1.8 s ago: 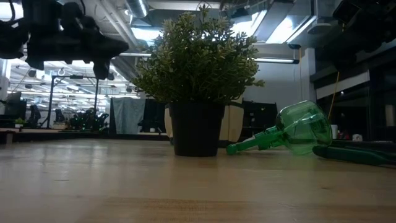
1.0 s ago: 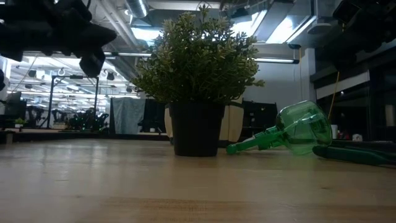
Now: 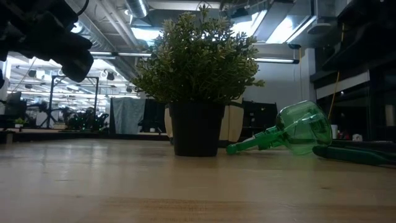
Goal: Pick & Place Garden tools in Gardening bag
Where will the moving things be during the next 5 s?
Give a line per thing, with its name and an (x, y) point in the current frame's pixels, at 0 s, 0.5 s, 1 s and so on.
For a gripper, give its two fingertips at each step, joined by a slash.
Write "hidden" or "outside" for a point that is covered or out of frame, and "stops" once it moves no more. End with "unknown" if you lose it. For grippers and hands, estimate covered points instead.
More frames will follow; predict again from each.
robot's right gripper: (336, 58)/(326, 65) (324, 38)/(315, 46) outside outside (273, 13)/(272, 26) (287, 61)/(285, 74) (353, 51)/(350, 75) (364, 111)/(372, 123) (355, 132)/(364, 141) (353, 149)/(363, 157) (357, 154)/(365, 158)

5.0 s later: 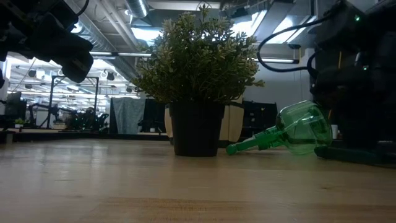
green-handled pruning shears: (359, 154) (358, 139) (358, 123) (342, 88) (303, 54) (262, 28) (238, 11) (232, 12) hidden hidden hidden
robot's right gripper: (357, 154)/(365, 158) (361, 155)/(364, 157) (344, 131)/(346, 133) (319, 99)/(321, 101) (277, 55)/(278, 58) (245, 33)/(246, 36) (228, 15)/(229, 17) (220, 14)/(221, 15) (207, 45)/(208, 47) (209, 59)/(210, 60) (209, 61)/(211, 63)

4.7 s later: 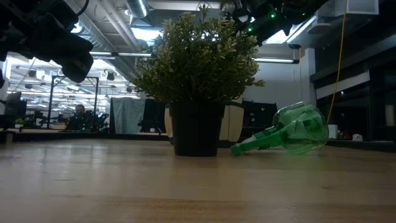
green translucent spray bottle: (289, 131) (289, 131) (289, 131) (289, 131) (289, 131) (289, 131) (289, 131) (293, 131) (316, 132) (331, 132) (333, 131)
robot's right gripper: (209, 60)/(211, 61) (209, 61)/(211, 64) (205, 56)/(209, 62) (221, 54)/(222, 63) (268, 63)/(268, 75) (273, 75)/(269, 83) (269, 77)/(262, 91) (273, 97)/(263, 104) (305, 118)/(293, 121) (325, 115)/(313, 119) (319, 106)/(309, 111)

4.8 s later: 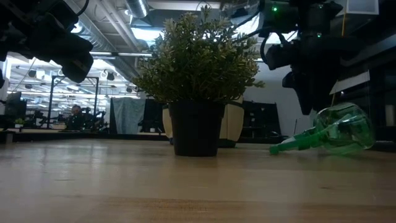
green translucent spray bottle: (333, 131) (334, 132) (334, 130) (331, 121) (320, 95) (287, 74) (249, 50) (230, 29) (222, 17) (221, 16) (222, 35)
leafy plant in black pot: (197, 77) (191, 77) (186, 76) stops
robot's right gripper: (320, 104)/(310, 110) (318, 125)/(308, 127) (314, 144)/(307, 143) (309, 130)/(304, 131) (299, 97)/(297, 101) (260, 68)/(261, 76) (218, 30)/(221, 41) (205, 3)/(207, 15) outside/(205, 2) outside/(208, 3) (210, 13)/(213, 20)

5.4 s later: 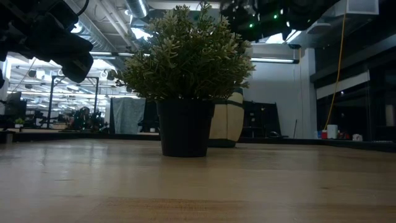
beige gardening bag with green trim: (204, 116) (204, 116) (205, 116) (206, 116) (214, 116) (229, 116) stops
robot's right gripper: (204, 39)/(207, 43) (198, 65)/(200, 67) (191, 35)/(194, 39) (184, 60)/(186, 62) (198, 88)/(201, 90) (201, 92)/(207, 97) (207, 64)/(214, 82) (238, 6)/(240, 25) (254, 2)/(250, 19) (357, 2)/(331, 17) outside

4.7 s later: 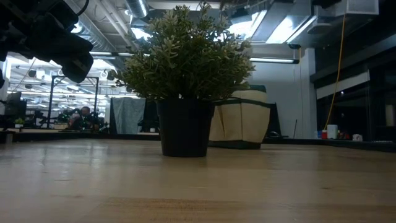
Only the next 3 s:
robot's right gripper: outside outside outside (315, 17)/(297, 25) (329, 22)/(308, 29) (341, 32)/(314, 38) (345, 56)/(316, 59)

